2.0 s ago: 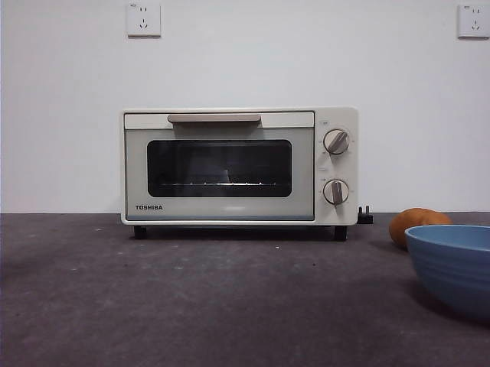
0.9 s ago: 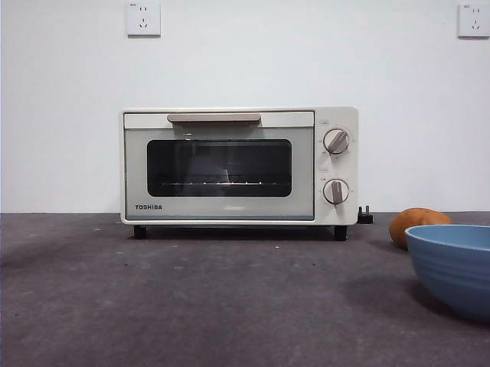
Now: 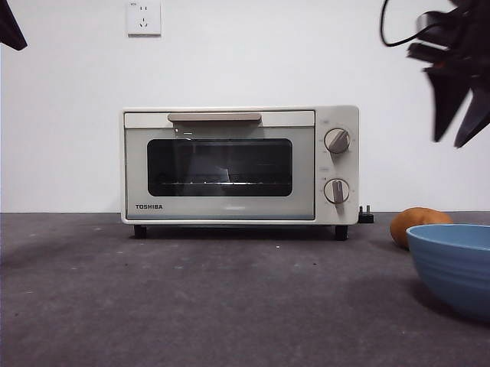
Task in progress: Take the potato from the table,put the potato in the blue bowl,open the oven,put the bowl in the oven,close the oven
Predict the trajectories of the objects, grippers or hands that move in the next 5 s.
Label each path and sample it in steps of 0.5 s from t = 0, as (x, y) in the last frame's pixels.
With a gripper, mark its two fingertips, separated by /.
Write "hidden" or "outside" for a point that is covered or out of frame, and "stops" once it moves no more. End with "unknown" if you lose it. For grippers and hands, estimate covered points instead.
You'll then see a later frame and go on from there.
orange-brown potato: (421, 229) (421, 229) (422, 227) (431, 198) (466, 118) (488, 119) (487, 160) (475, 226) (478, 258) stops
left gripper: (19, 49)/(26, 44) (21, 50)/(28, 45) (29, 57)/(36, 53) (37, 67)/(44, 63) (37, 67)/(44, 63) (37, 67)/(44, 63) (37, 67)/(44, 63) (37, 67)/(44, 63) (49, 67)/(56, 62) (125, 69)/(130, 64) (188, 99)/(192, 96)
right gripper: (436, 141)/(457, 147) (392, 190)/(454, 193) (391, 227)/(451, 227) (415, 207)/(460, 203) (443, 125)/(488, 122) outside (484, 170)/(488, 167) (456, 229)/(488, 227) (433, 196)/(488, 196) (448, 32)/(488, 34) outside

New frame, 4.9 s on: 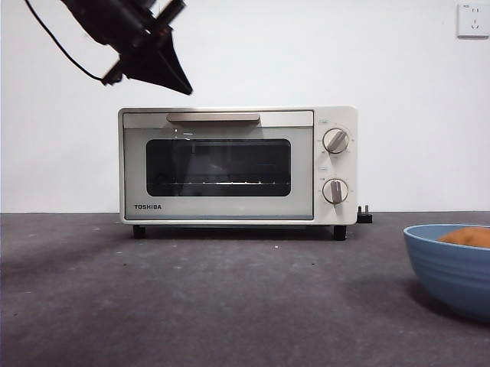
orange-brown potato: (478, 258) (478, 258) (478, 258) (478, 258) (478, 258) (478, 258) (478, 258) (478, 258) (478, 258) (478, 257) (463, 256)
blue bowl: (481, 271) (481, 271) (481, 271) (481, 271) (481, 271) (481, 271) (481, 271) (481, 271) (481, 271) (482, 270) (469, 269)
oven door with glass window: (219, 166) (219, 166) (216, 166) (213, 172) (209, 189) (208, 212) (207, 226) stops
left gripper: (188, 94)/(191, 91) (190, 115)/(194, 112) (191, 122)/(194, 119) (199, 138)/(204, 136) (187, 176)/(193, 172) (180, 185)/(187, 182) (175, 191)/(183, 189) outside outside outside outside

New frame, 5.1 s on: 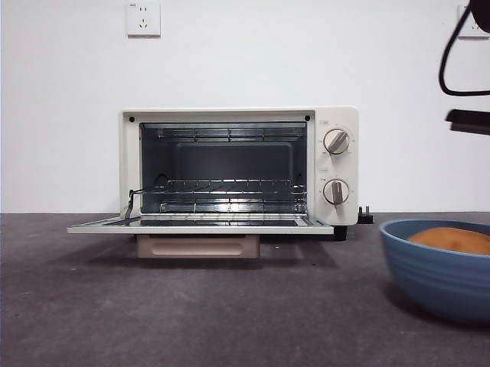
orange-brown potato: (452, 256) (385, 134) (301, 145) (254, 131) (247, 154) (265, 155) hidden hidden hidden hidden hidden
blue bowl: (458, 268) (388, 145) (299, 154) (256, 139) (250, 162) (268, 162) (264, 167) stops
right gripper: outside (451, 136)/(458, 138) (343, 148)/(347, 149) (285, 139)/(289, 141) (274, 161)/(277, 163) (292, 160)/(295, 163) (283, 156)/(291, 161) (277, 144)/(286, 148) (276, 114)/(286, 118) (278, 91)/(289, 96) outside

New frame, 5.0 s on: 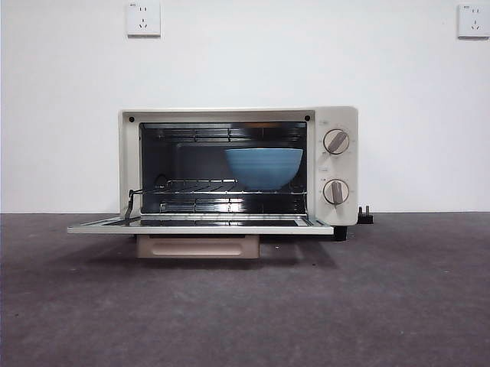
blue bowl: (264, 167) (264, 167) (264, 167) (264, 167) (264, 167) (265, 164) (264, 158) (263, 158) stops
oven door with glass window: (207, 226) (207, 226) (207, 226) (207, 226) (207, 226) (207, 219) (210, 194) (215, 171) (219, 166) stops
left gripper: outside outside (57, 162)/(65, 158) (54, 248)/(60, 244) (67, 258)/(71, 254) (79, 241)/(83, 237) (102, 203)/(106, 200) (125, 146)/(128, 145) (141, 97)/(144, 95) (145, 80)/(149, 79) outside

